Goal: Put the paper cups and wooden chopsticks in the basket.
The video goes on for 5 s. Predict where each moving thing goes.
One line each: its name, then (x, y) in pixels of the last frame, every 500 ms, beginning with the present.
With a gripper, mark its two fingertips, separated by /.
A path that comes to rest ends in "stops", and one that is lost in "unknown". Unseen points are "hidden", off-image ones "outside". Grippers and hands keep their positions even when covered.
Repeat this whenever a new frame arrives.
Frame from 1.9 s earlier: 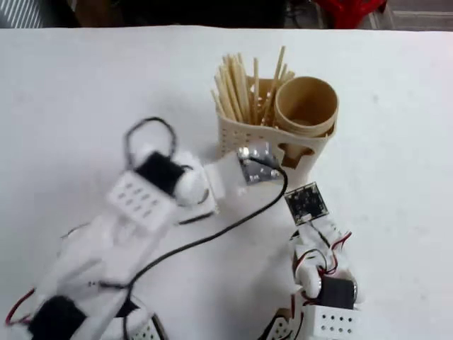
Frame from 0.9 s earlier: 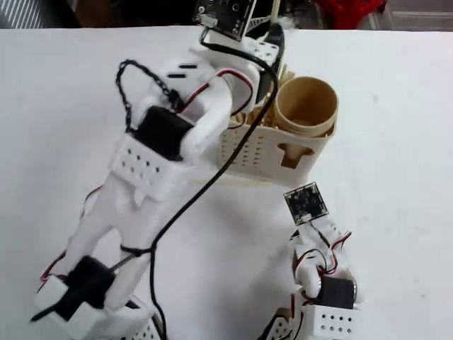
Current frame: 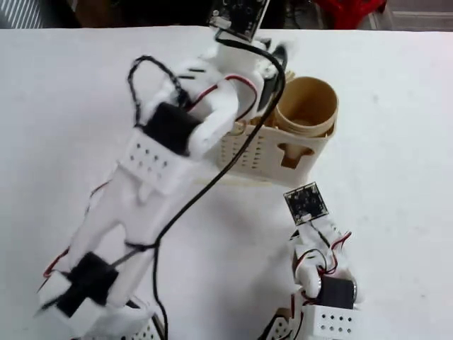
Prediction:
wooden chopstick: hidden (258, 93) (259, 89) (259, 85) (260, 80) (258, 85) (256, 95) stops
wooden chopstick: (222, 183) (222, 183) (223, 183) (224, 183) (224, 183) (222, 184) (216, 183) (213, 183) (152, 186) (139, 186) (127, 186)
beige plastic basket: (273, 135) (273, 135) (274, 132) (275, 129) (276, 126) (274, 128) (271, 135) stops
left gripper: (265, 42)/(286, 47) (207, 145)/(222, 157) (202, 156)/(214, 170) (197, 166)/(205, 182) (191, 173)/(196, 190) (176, 173)/(181, 190) (160, 176)/(166, 189) (160, 185)/(163, 191) (106, 207)/(109, 212) (101, 208)/(105, 214) (96, 210)/(100, 215)

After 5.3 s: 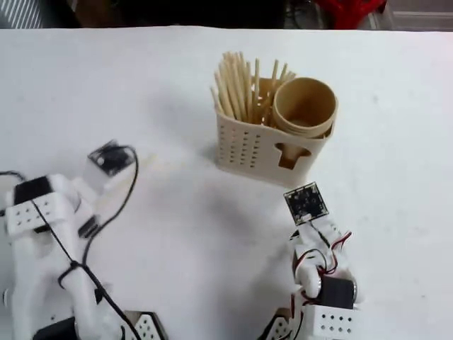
wooden chopstick: (119, 186) hidden hidden hidden hidden hidden (230, 35) (258, 64) (252, 74) (245, 85) (236, 94)
left gripper: (93, 211)/(98, 216) (144, 174)/(149, 180) (143, 170)/(147, 176) (144, 170)/(148, 176) (136, 155)/(140, 160) (139, 113)/(144, 117) (234, 16)/(242, 18) (270, 10)/(278, 12) (263, 7)/(275, 10) (255, 4)/(271, 8) (248, 6)/(268, 11)

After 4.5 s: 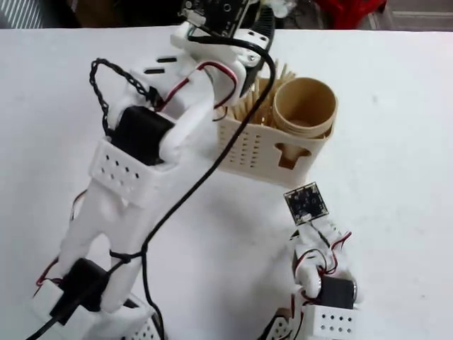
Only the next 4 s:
wooden chopstick: (245, 85) (236, 94) stops
left gripper: (255, 4)/(271, 8) (248, 6)/(268, 11) (197, 72)/(215, 78) (161, 117)/(179, 122) (126, 162)/(143, 167) (91, 207)/(108, 211) (98, 221)/(106, 222) stops

